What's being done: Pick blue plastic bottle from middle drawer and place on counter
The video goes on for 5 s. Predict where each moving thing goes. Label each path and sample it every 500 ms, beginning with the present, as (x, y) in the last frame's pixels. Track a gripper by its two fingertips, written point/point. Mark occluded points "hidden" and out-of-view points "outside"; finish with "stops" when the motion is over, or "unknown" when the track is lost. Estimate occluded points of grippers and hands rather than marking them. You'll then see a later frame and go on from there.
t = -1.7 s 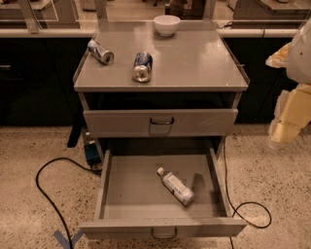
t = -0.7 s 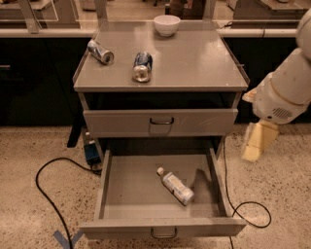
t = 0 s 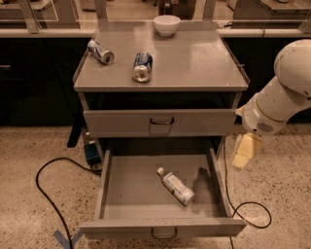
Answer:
robot gripper with yellow fingers: (236, 168)/(234, 157) (219, 174)/(219, 164) (198, 179)/(200, 172) (181, 185)/(185, 180) (175, 189)/(181, 185) (168, 194)/(174, 188) (160, 198)/(167, 192) (157, 200)/(165, 194) (158, 200)/(166, 195) (162, 202)/(168, 198) (163, 204)/(169, 200)

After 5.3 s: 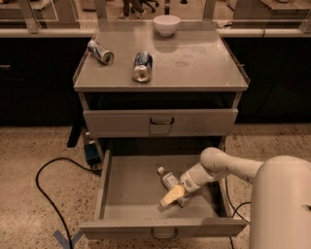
clear plastic bottle with blue label: (175, 188) (175, 188) (175, 188) (175, 188) (174, 187) (171, 189) (165, 192) (166, 191) (167, 191) (171, 182) (174, 173)
robot gripper with yellow fingers: (163, 204)/(169, 200) (163, 204)/(168, 200) (163, 204)/(168, 200) (160, 203)/(166, 199) (155, 202)/(161, 198) (157, 200)/(161, 198) (158, 198)/(161, 198) (160, 197)/(162, 198) (162, 196)/(164, 197) (167, 186)/(168, 188) (172, 176)/(174, 178)

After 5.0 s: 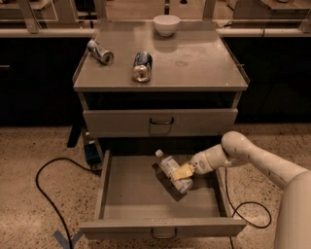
clear plastic bottle with blue label: (174, 173) (178, 160) (177, 161) (182, 160) (189, 156) (191, 138) (190, 115) (195, 109) (195, 95) (193, 78) (191, 60)
robot gripper with yellow fingers: (172, 176)/(174, 178) (177, 165)/(178, 167) (175, 165)/(177, 168) (181, 165)/(182, 162) (189, 161)/(190, 155) (192, 145)/(192, 139) (193, 121)/(193, 117) (197, 116)/(198, 111) (198, 102)/(198, 97) (196, 83)/(197, 80) (194, 65)/(196, 64)

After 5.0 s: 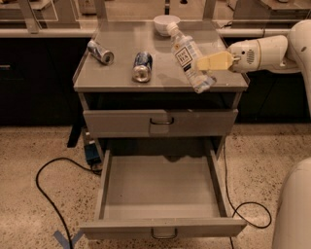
clear plastic bottle with blue label: (191, 60) (193, 60) (198, 59) (201, 59) (203, 57) (200, 56) (196, 56) (196, 57) (195, 56) (195, 55) (200, 52)
robot gripper with yellow fingers: (194, 65)/(196, 64) (195, 64)/(197, 63) (198, 61)/(200, 62) (200, 59)/(201, 62) (202, 57)/(204, 61) (198, 55)/(200, 61) (194, 54)/(197, 60) (193, 54)/(195, 61) (191, 53)/(194, 61) (192, 52)/(195, 59) (196, 49)/(199, 57)

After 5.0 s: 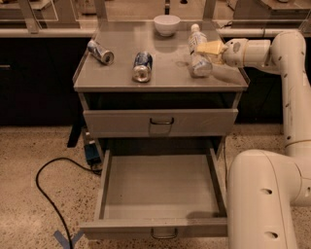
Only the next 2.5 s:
robot gripper with yellow fingers: (196, 49)/(199, 57) (196, 48)/(199, 57) (196, 48)/(199, 56) (196, 48)/(199, 57) (196, 47)/(199, 57) (196, 41)/(201, 62)

